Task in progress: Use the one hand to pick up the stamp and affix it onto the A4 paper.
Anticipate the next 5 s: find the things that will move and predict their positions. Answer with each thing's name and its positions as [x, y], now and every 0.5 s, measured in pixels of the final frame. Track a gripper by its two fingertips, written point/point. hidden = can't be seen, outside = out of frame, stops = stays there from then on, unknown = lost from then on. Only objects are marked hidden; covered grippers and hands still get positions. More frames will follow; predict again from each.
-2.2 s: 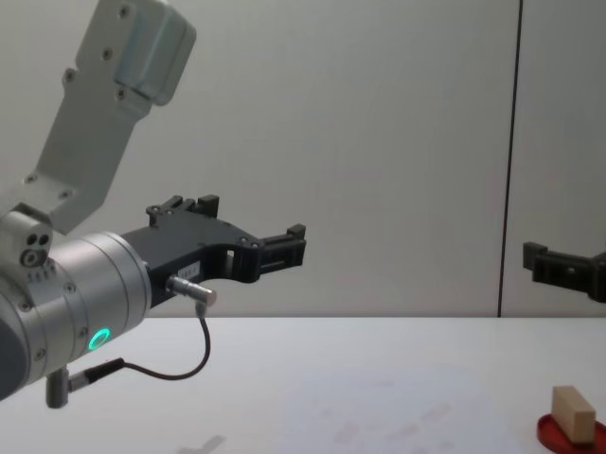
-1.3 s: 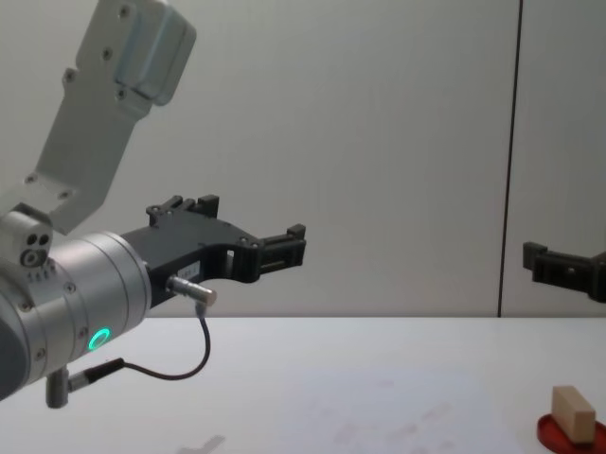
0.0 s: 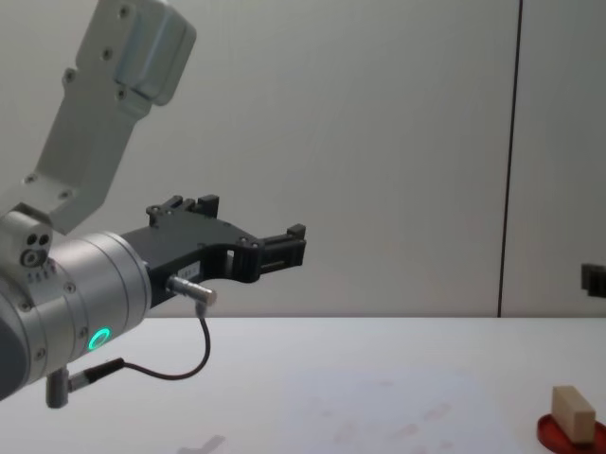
robot's right gripper: [582, 274]/outside [568, 299]/outside [555, 321]/outside [547, 348]/outside [542, 363]/outside [532, 376]/outside [530, 384]/outside [529, 391]/outside [526, 398]/[604, 397] [523, 401]/[598, 400] [538, 402]/[579, 401]

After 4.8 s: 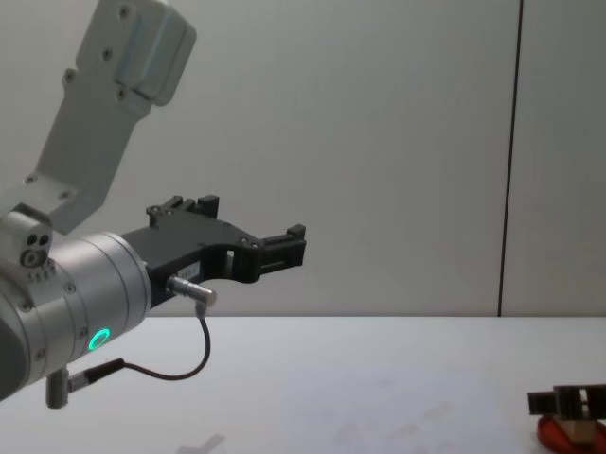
wooden block stamp: [573, 414] [571, 414] [571, 415] [567, 419] [562, 415] [546, 376] [504, 307] [459, 280] [423, 288] [404, 305] [395, 324]
round red ink pad: [578, 436] [573, 436] [572, 436] [568, 436] [564, 434] stops
robot's right gripper: [530, 402]/[587, 401] [549, 401]/[569, 401] [550, 402]/[568, 401] [544, 410]/[563, 410] [538, 414]/[556, 413] [535, 358]/[552, 354] [490, 282]/[505, 277] [438, 270]/[451, 265] [401, 284]/[413, 278] [382, 302]/[394, 296] [378, 318]/[390, 313]

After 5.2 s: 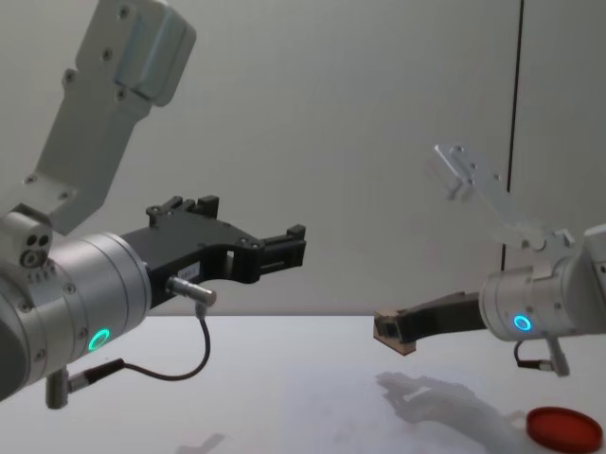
wooden block stamp: [394, 332] [392, 347] [389, 361] [390, 372] [390, 377] [389, 379] [387, 381] [385, 382] stops
robot's right gripper: [378, 326]/[390, 320] [377, 343]/[388, 338] [372, 357]/[384, 351] [373, 369]/[384, 363] [372, 372]/[384, 365] [373, 375]/[384, 367] [371, 379]/[382, 372] [368, 379]/[379, 371] [367, 379]/[378, 371] [365, 380]/[376, 373] [364, 383]/[374, 376]

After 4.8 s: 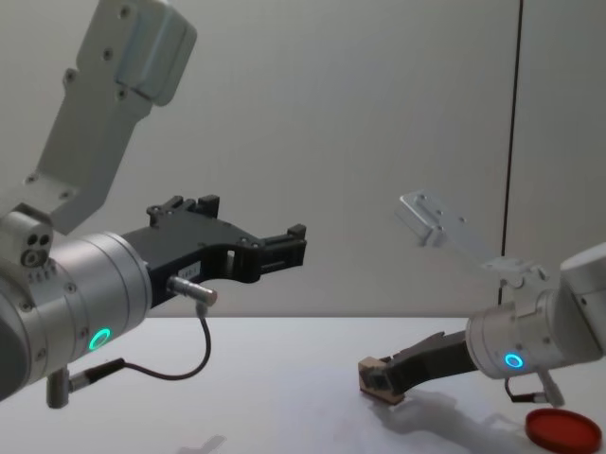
wooden block stamp: [382, 381] [379, 382] [372, 365] [361, 321] [370, 289] [405, 284] [447, 288] [496, 304] [541, 332] [566, 355] [578, 376]
robot's right gripper: [364, 381]/[375, 374] [363, 384]/[374, 377] [356, 371]/[366, 364] [342, 312]/[352, 305] [348, 276]/[358, 268] [393, 281]/[404, 272] [433, 281]/[445, 273] [477, 294]/[490, 288] [527, 328]/[541, 322] [546, 347]/[560, 341] [558, 370]/[573, 365]

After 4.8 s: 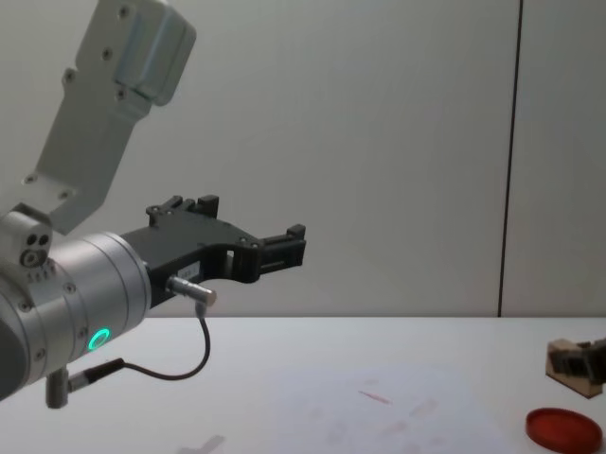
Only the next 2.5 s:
wooden block stamp: [574, 368] [584, 389] [580, 399] [580, 406] [580, 412] [580, 416]
robot's right gripper: [553, 361]/[568, 356] [563, 381]/[577, 375] [558, 393]/[572, 387] [542, 401]/[577, 385] [529, 405]/[589, 379] [513, 373]/[572, 342]

